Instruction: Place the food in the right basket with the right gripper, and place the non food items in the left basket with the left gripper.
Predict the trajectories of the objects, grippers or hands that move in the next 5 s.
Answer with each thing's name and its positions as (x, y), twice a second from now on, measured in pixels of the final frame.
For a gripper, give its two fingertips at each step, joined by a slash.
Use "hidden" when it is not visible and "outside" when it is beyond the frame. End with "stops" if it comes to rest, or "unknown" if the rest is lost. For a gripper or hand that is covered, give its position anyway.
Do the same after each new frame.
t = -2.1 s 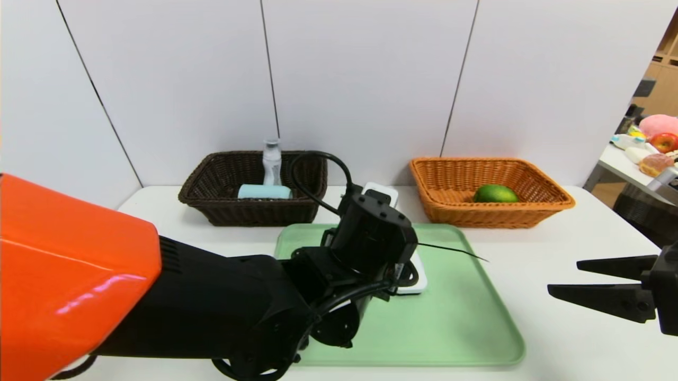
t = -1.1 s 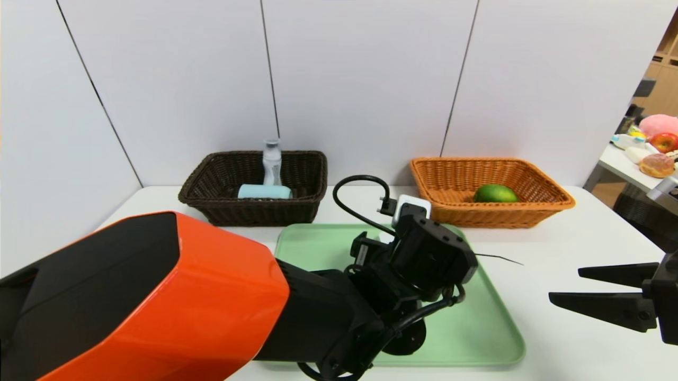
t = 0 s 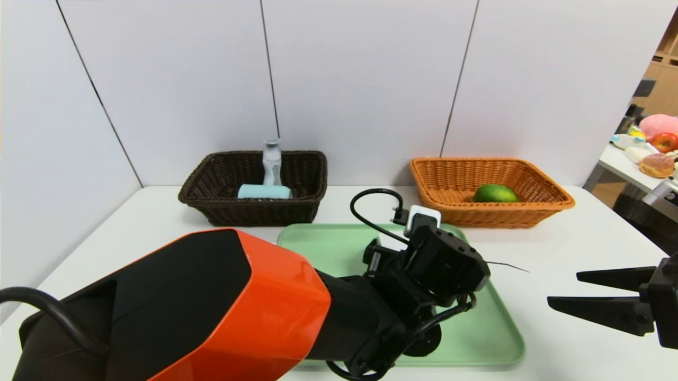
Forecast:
white glasses case: (404, 265) (404, 265) hidden hidden hidden hidden hidden hidden (273, 155) (264, 162) (259, 166)
left gripper: (378, 269)/(432, 282) (378, 265)/(429, 275) (381, 266)/(426, 271) (384, 267)/(423, 267) (385, 266)/(423, 265) (386, 249)/(423, 250) (363, 224)/(391, 222) (321, 199)/(333, 187) (279, 173)/(275, 153) (288, 167)/(265, 148) (278, 175)/(261, 149)

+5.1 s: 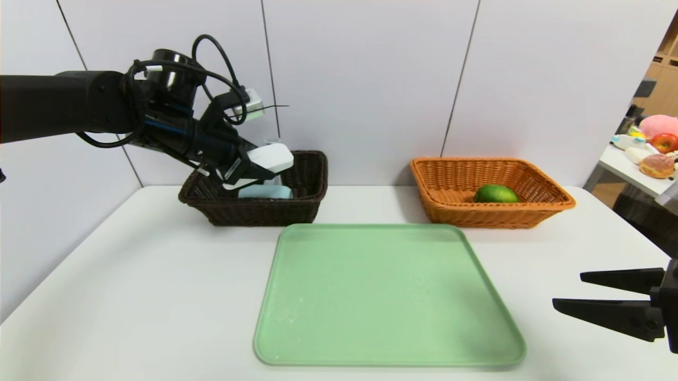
white glasses case: (258, 166) (259, 170) (262, 178) stops
left gripper: (276, 176)/(261, 149) (273, 181)/(261, 153) (275, 185)/(264, 155) (273, 170)/(255, 141) (262, 172)/(233, 150) (235, 209)/(198, 190) (182, 242)/(132, 231) (104, 291)/(31, 278) outside outside outside
right gripper: (552, 303)/(581, 276) (551, 304)/(579, 279) (551, 305)/(578, 279) (552, 302)/(580, 276) (554, 293)/(581, 266) (564, 285)/(590, 254) (605, 293)/(629, 256) (662, 312)/(677, 273) outside outside outside

